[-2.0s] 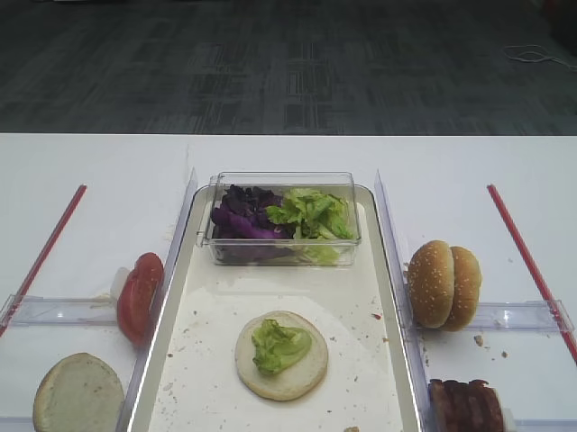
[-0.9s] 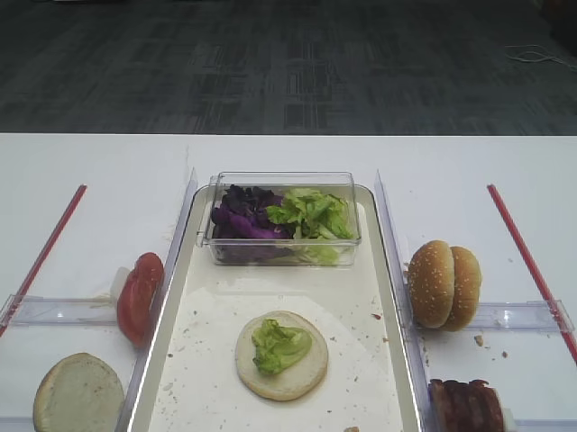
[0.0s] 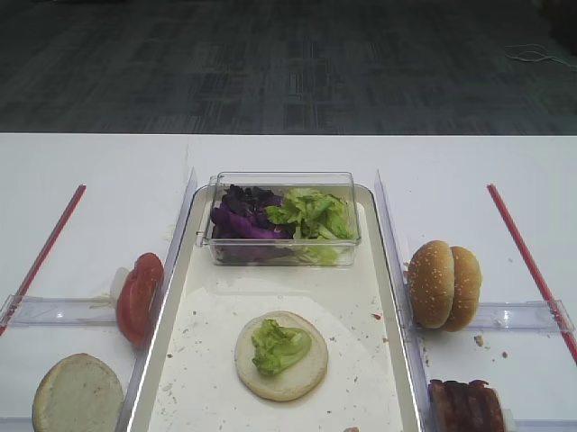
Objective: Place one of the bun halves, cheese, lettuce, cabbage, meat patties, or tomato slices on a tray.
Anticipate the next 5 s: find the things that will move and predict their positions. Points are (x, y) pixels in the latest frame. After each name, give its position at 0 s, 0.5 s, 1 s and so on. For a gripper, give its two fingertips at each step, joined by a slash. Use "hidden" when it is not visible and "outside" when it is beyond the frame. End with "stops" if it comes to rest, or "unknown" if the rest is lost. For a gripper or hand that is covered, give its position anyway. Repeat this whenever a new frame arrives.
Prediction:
robot's left gripper: outside outside outside outside/(28, 256) (38, 240)/(92, 245) (136, 264)/(188, 276) (130, 274)/(180, 287) (132, 284)/(180, 297) (143, 287)/(192, 298) (144, 286)/(193, 297) (148, 294)/(190, 305)

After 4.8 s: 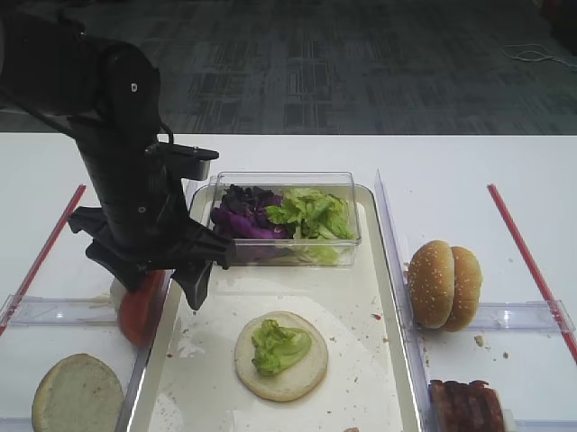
red tomato slices: (149, 299) (147, 299) (145, 300) (144, 296) (170, 292) (223, 292) (260, 296) (294, 301) (288, 326) (282, 342) (277, 348)
robot's left gripper: (145, 288)/(193, 299) (141, 290)/(176, 301) (143, 290)/(160, 296) (144, 291)/(154, 295) (141, 268)/(152, 271) (199, 281)/(209, 284) (280, 290)/(290, 290) (294, 300)/(302, 298) (288, 323)/(296, 322) (273, 353)/(281, 352) (272, 347)/(285, 346)

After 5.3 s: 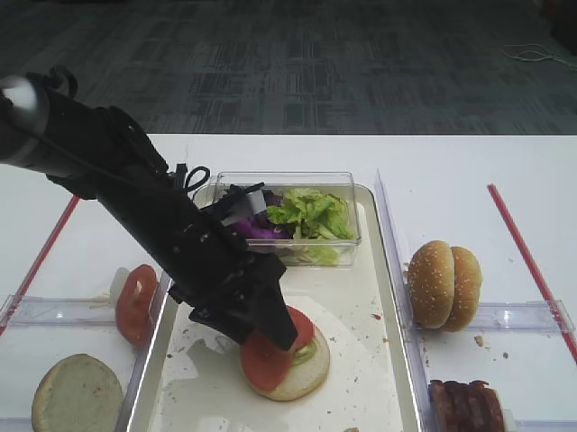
robot's left gripper: (263, 346)/(290, 344) (248, 336)/(285, 330) (253, 285)/(290, 281) (233, 242)/(271, 242) (124, 247)/(168, 262) (84, 243)/(132, 253) outside/(5, 235) outside outside outside outside

